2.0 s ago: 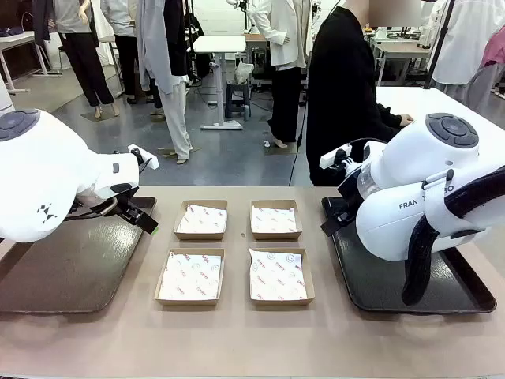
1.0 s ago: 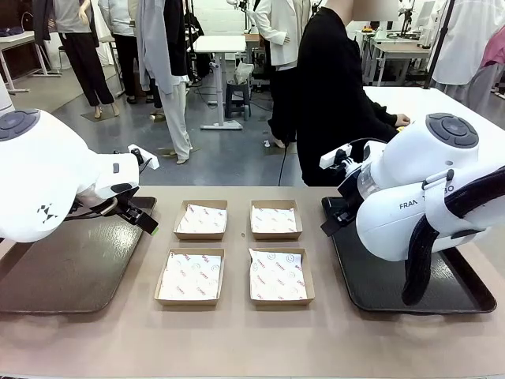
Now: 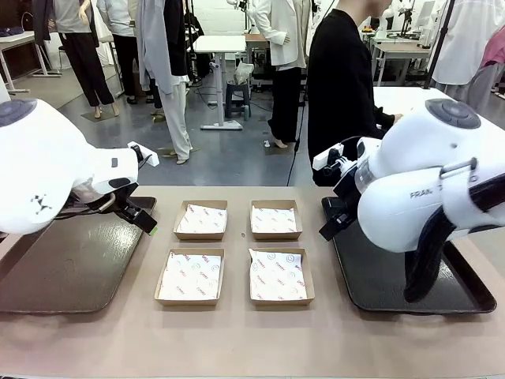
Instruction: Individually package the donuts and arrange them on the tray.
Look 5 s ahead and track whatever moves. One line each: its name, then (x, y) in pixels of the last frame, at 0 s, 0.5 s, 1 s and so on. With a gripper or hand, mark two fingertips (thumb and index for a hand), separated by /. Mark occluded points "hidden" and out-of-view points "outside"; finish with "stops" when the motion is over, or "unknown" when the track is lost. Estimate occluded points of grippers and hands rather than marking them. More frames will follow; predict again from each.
small black serving tray: hidden hidden (411, 122) (412, 126) (382, 138) (323, 138) (264, 135) (249, 141) (243, 151) (237, 156) (229, 159)
donut with pastel sprinkles: hidden hidden hidden hidden (348, 130) (300, 126) (248, 120) (236, 125) (227, 135) (216, 141) (206, 144)
yellow frosted donut: hidden hidden (395, 116) (391, 118) (372, 126) (327, 126) (278, 124) (267, 130) (262, 137) (254, 142) (244, 144)
red glazed donut: hidden hidden (422, 118) (421, 124) (398, 133) (339, 137) (276, 135) (261, 141) (259, 152) (255, 157) (247, 160)
chocolate sprinkled donut: hidden hidden (409, 125) (404, 131) (377, 139) (310, 138) (244, 131) (227, 137) (218, 148) (212, 156) (203, 161)
hand on the left: outside outside outside (389, 140)/(383, 146) (348, 139)/(343, 144) (281, 133)/(275, 137) (221, 123)/(216, 126) (207, 127)/(200, 130) (193, 140)/(187, 143) (180, 147)/(173, 151) (170, 153)/(164, 158)
hand on the right: (401, 121)/(405, 118) (401, 116)/(406, 115) (402, 110)/(407, 109) (407, 113)/(413, 111) (399, 124)/(406, 126) (358, 132)/(366, 134) (309, 136)/(315, 139) (299, 142)/(305, 147) (300, 149)/(307, 153) (295, 152)/(302, 156) (286, 153)/(294, 156)
robot's left gripper: (152, 232)/(126, 215) (120, 234)/(92, 215) (95, 228)/(66, 208) (99, 226)/(69, 212) (87, 169)/(73, 193) (42, 183)/(36, 222) outside outside stops
robot's right gripper: (349, 217)/(324, 237) (392, 215)/(367, 236) (413, 218)/(389, 242) (404, 219)/(380, 237) (427, 201)/(431, 186) (466, 222)/(485, 192) (502, 238)/outside outside stops

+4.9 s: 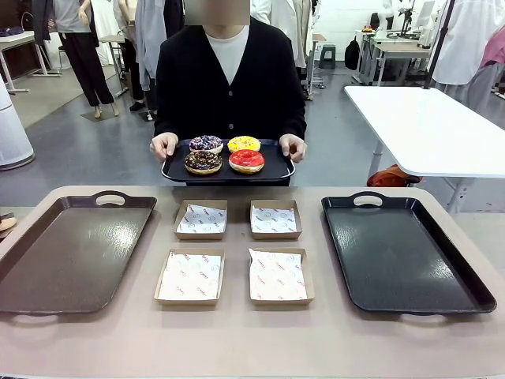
small black serving tray: (228, 160) (230, 155) (240, 151) (250, 147) (254, 145) stops
donut with pastel sprinkles: (206, 145) (208, 141) (218, 137) (228, 133) (232, 131) stops
yellow frosted donut: (244, 145) (246, 141) (256, 137) (265, 133) (268, 132) stops
red glazed donut: (246, 161) (249, 156) (258, 152) (267, 148) (270, 146) stops
chocolate sprinkled donut: (203, 162) (205, 156) (216, 152) (226, 147) (230, 145) stops
hand on the left: (170, 154)/(163, 159) (173, 148)/(166, 153) (184, 144)/(178, 149) (194, 139)/(189, 144) (198, 138)/(193, 142) (199, 137)/(194, 141) stops
hand on the right: (286, 154)/(294, 157) (287, 150)/(295, 152) (296, 146)/(303, 149) (304, 142)/(312, 146) (306, 141)/(313, 144) (307, 141)/(314, 144) (306, 141)/(313, 143) (304, 140)/(312, 143) stops
robot's left gripper: outside outside outside outside (57, 135)/(40, 170) (148, 133)/(116, 152) (184, 173)/(149, 179) (190, 196)/(157, 199) (195, 210)/(162, 212) stops

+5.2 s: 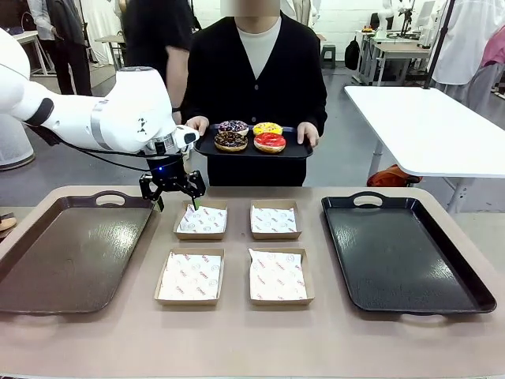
paper-lined cardboard box: (201, 220) (201, 220) (201, 220) (201, 220) (201, 220) (202, 220) (203, 221) (196, 204) (190, 184) (189, 174) (189, 174)
hand on the left: (200, 134)/(195, 139) (200, 135)/(195, 139) (201, 135)/(195, 140) (201, 135)/(196, 140) (202, 136)/(196, 140) (202, 135)/(197, 139) (203, 134)/(197, 138) (201, 132)/(198, 137) (221, 126)/(219, 134) (248, 119)/(246, 130) (242, 122)/(238, 130)
robot's left gripper: (196, 208)/(163, 210) (195, 210)/(162, 211) (196, 214)/(164, 215) (198, 211)/(167, 211) (189, 216)/(181, 216) (188, 216)/(180, 216) (184, 216)/(183, 216) (174, 198)/(174, 198) (165, 166)/(164, 166) stops

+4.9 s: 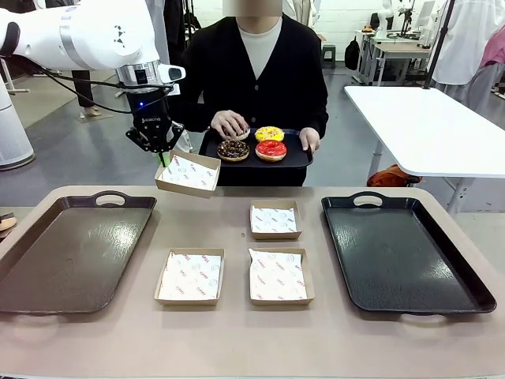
small black serving tray: (256, 148) (254, 151) (255, 153) (255, 153) (250, 151) (245, 149) (246, 148) (248, 146) (254, 144) stops
donut with pastel sprinkles: (234, 132) (214, 122) (195, 164) (192, 174) (195, 175) (185, 176) (162, 177) (135, 180) (103, 190) (96, 197) (96, 197)
yellow frosted donut: (269, 135) (268, 137) (269, 139) (269, 139) (264, 139) (258, 138) (260, 137) (262, 135) (268, 133) stops
red glazed donut: (271, 150) (268, 153) (270, 155) (270, 155) (265, 153) (260, 151) (261, 149) (264, 147) (270, 144) stops
chocolate sprinkled donut: (233, 151) (231, 152) (232, 155) (231, 155) (227, 152) (222, 150) (223, 148) (225, 146) (231, 144) stops
paper-lined cardboard box: (189, 174) (189, 174) (189, 175) (189, 176) (189, 176) (179, 177) (154, 178) (126, 181) (93, 190) (85, 198) (86, 198)
hand on the left: (247, 125)/(244, 133) (223, 111)/(216, 118) (215, 162)/(201, 167) (209, 160)/(195, 167) (198, 142)/(189, 150) (192, 143)/(187, 148) (193, 142)/(187, 147) (195, 141)/(189, 146) (201, 139)/(196, 145) stops
hand on the right: (305, 148)/(312, 152) (304, 151)/(311, 153) (305, 152)/(312, 155) (305, 153)/(313, 156) (300, 153)/(308, 155) (295, 151)/(302, 153) (296, 149)/(303, 151) (298, 147)/(306, 149) (304, 144)/(313, 147) stops
robot's left gripper: (165, 165)/(165, 165) (165, 165)/(165, 165) (165, 165)/(165, 165) (165, 165)/(165, 165) (165, 165)/(165, 165) (165, 165)/(165, 165) (156, 166)/(155, 166) (105, 169)/(104, 169) (68, 181)/(68, 181) (62, 191)/(62, 191) (62, 189)/(62, 189)
robot's right gripper: outside outside outside outside outside outside (499, 240)/outside (421, 197)/(408, 167) (363, 183)/(336, 166) (338, 195)/(308, 190) (319, 200)/(289, 197)

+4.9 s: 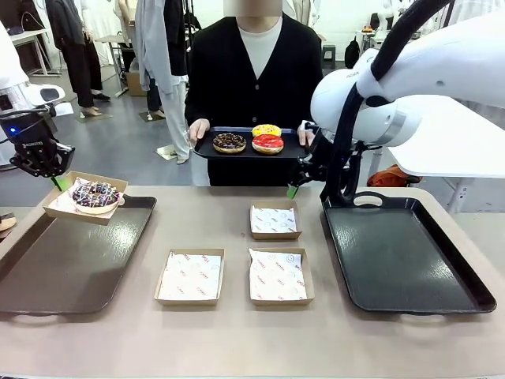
donut with pastel sprinkles: (96, 197) (96, 197) (96, 197) (98, 200) (107, 205) (109, 206) (111, 206) (115, 207) (120, 208) (124, 209) (125, 210)
paper-lined cardboard box: (86, 198) (86, 198) (86, 198) (87, 200) (97, 205) (100, 206) (103, 206) (107, 208) (112, 209) (117, 209) (119, 210)
hand on the right: (302, 144)/(310, 145) (299, 144)/(308, 145) (294, 142)/(305, 144) (292, 142)/(304, 144) (290, 141)/(301, 144) outside outside outside outside outside outside
robot's left gripper: (62, 189)/(62, 189) (62, 189)/(62, 189) (62, 189)/(62, 189) (64, 191)/(63, 191) (74, 195)/(74, 195) (73, 196)/(72, 196) (79, 199)/(78, 199) (85, 199)/(84, 199) (91, 200)/(91, 200) (95, 201)/(95, 201) (97, 201)/(97, 201)
robot's right gripper: (321, 200)/(290, 196) (319, 200)/(288, 196) (319, 200)/(288, 195) (321, 201)/(290, 197) (320, 207)/(288, 204) (310, 215)/(279, 212) stops

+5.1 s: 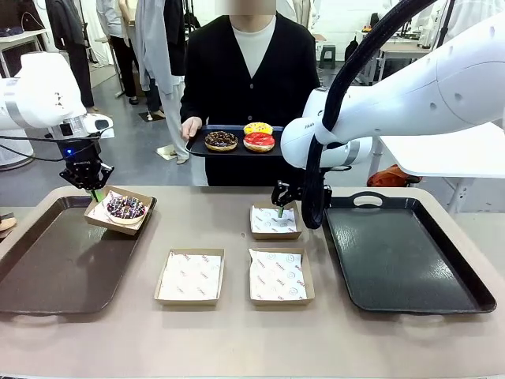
paper-lined cardboard box: (275, 220) (275, 220) (275, 220) (276, 216) (276, 213) (291, 188) (296, 180) stops
hand on the left: (192, 136)/(186, 140) (193, 136)/(187, 140) (193, 136)/(188, 140) (194, 136)/(188, 140) (194, 137)/(188, 140) (193, 137)/(187, 141) (193, 138)/(188, 142) (193, 138)/(187, 144) (213, 126)/(208, 135) (251, 113)/(247, 122) (269, 122)/(264, 130)
robot's left gripper: (97, 201)/(97, 201) (105, 200)/(92, 200) (109, 199)/(87, 200) (113, 197)/(82, 198) (114, 191)/(84, 195) (65, 149)/(49, 174) outside outside outside stops
robot's right gripper: (311, 218)/(281, 215) (297, 221)/(293, 221) (300, 222)/(291, 221) (296, 222)/(295, 222) (297, 216)/(296, 216) (317, 184)/(317, 184) (323, 179)/(322, 179) (320, 179)/(319, 179) stops

